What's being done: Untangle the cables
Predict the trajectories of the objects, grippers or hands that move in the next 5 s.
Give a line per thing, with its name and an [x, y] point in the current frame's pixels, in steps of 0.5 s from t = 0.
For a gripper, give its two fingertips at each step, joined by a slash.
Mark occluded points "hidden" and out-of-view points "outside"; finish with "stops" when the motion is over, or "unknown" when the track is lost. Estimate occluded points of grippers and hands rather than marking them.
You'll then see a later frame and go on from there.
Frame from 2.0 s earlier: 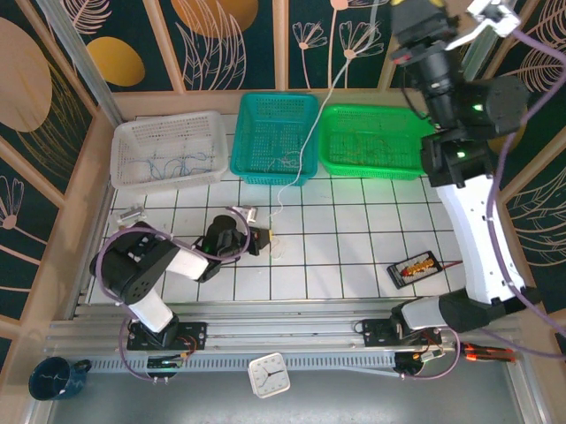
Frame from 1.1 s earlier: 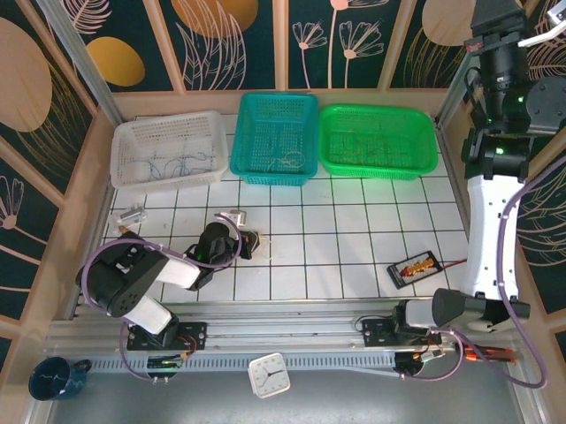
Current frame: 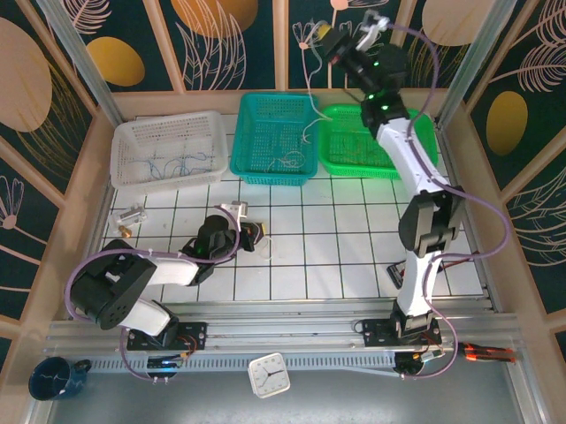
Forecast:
long white cable: [313, 100] [275, 155] stops
short white cable: [264, 245] [264, 236] [267, 223] [271, 213] [271, 210] [271, 207] [273, 186] [276, 144] [282, 111] [296, 127] [297, 132]
robot's left gripper: [263, 225]/[263, 225] [266, 216]/[266, 216] [272, 205]/[272, 205] [277, 193]/[277, 193] [276, 191]/[276, 191] [276, 187]/[276, 187] [278, 154]/[278, 154] [283, 103]/[283, 103] [287, 72]/[291, 73] [272, 85]/[300, 86] [268, 105]/[296, 103]
robot's right gripper: [321, 29]/[322, 29] [279, 94]/[294, 100] [301, 127]/[315, 129] [290, 203]/[305, 203] [276, 219]/[291, 217] [276, 225]/[280, 225] [284, 235]/[284, 235] [284, 229]/[297, 228] [325, 201]/[343, 203] [342, 200]/[362, 204] [343, 197]/[363, 201]

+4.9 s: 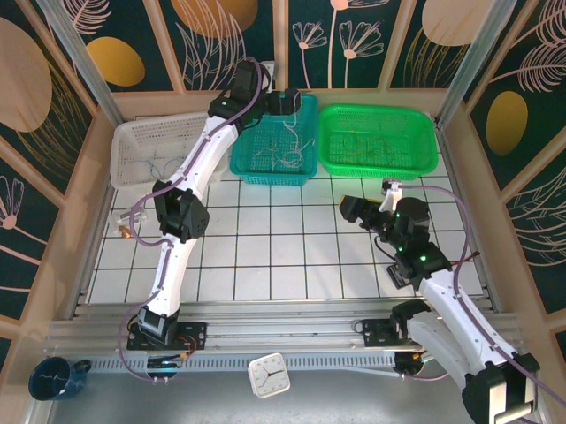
short white cable: [296, 132] [299, 135] [297, 134] [298, 138] [294, 138] [292, 141] [282, 133] [273, 148] [276, 140] [293, 141] [293, 141]
robot's left gripper: [265, 98]/[293, 98] [279, 107]/[302, 100] [277, 107]/[300, 99] [277, 107]/[300, 99] [275, 97]/[299, 89] [253, 67]/[282, 61] [228, 59]/[262, 53] [214, 53]/[250, 46] [203, 49]/[241, 45] [151, 38]/[197, 34] [138, 163]/[179, 162]
robot's right gripper: [343, 197]/[363, 201] [339, 190]/[358, 194] [311, 142]/[328, 145] [291, 120]/[304, 121] [292, 117]/[292, 117] [279, 118]/[296, 124] [266, 122]/[292, 122] [270, 133]/[296, 131] [273, 120]/[295, 124] [279, 121]/[298, 127] [277, 116]/[297, 120]

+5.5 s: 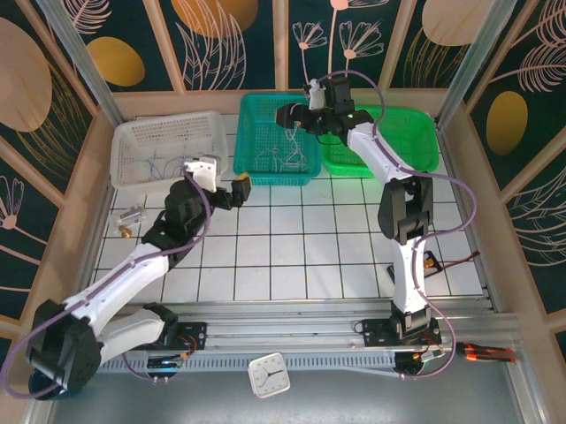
short white cable: [293, 140] [290, 140] [287, 139] [290, 133] [293, 127] [294, 124] [292, 127] [285, 131] [287, 136] [292, 144] [284, 151]
robot's left gripper: [212, 168]/[244, 174] [251, 152]/[271, 159] [270, 141]/[286, 148] [280, 133]/[288, 136] [280, 134]/[280, 134] [273, 137]/[289, 143] [277, 134]/[293, 141] [288, 127]/[288, 127] [270, 130]/[271, 130] [258, 130]/[283, 131] [246, 146]/[273, 148]
robot's right gripper: [276, 119]/[296, 124] [269, 123]/[290, 128] [266, 123]/[286, 127] [264, 127]/[285, 132] [274, 115]/[293, 124] [274, 104]/[290, 113] [271, 106]/[286, 115] [269, 116]/[284, 125] [356, 99]/[371, 112] [366, 120]/[386, 131] [348, 134]/[369, 143]

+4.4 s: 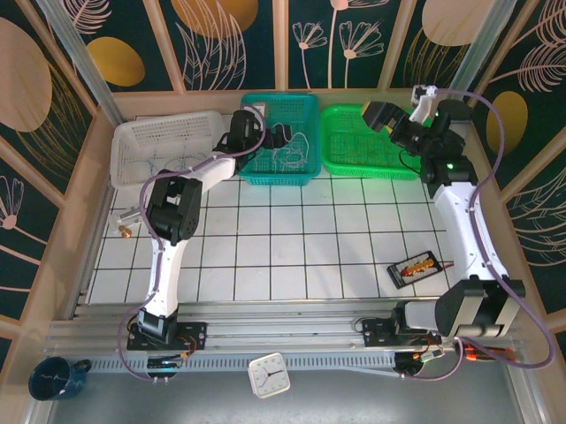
short white cable: [294, 141] [284, 153] [285, 147] [284, 146] [284, 145] [288, 145] [287, 137] [289, 117] [281, 123] [265, 156] [264, 159]
robot's left gripper: [261, 127]/[285, 128] [248, 147]/[275, 148] [247, 137]/[274, 141] [248, 137]/[275, 141] [244, 133]/[272, 137] [251, 135]/[278, 140] [250, 131]/[278, 136] [248, 117]/[277, 122] [243, 139]/[271, 146] [234, 122]/[265, 127] [180, 154]/[214, 152]
robot's right gripper: [364, 108]/[383, 119] [364, 130]/[386, 140] [301, 138]/[318, 142] [284, 130]/[298, 133] [279, 127]/[292, 130] [301, 135]/[315, 140] [291, 146]/[308, 144] [293, 127]/[293, 127] [300, 106]/[301, 106] [274, 134]/[299, 133] [311, 134]/[340, 132]

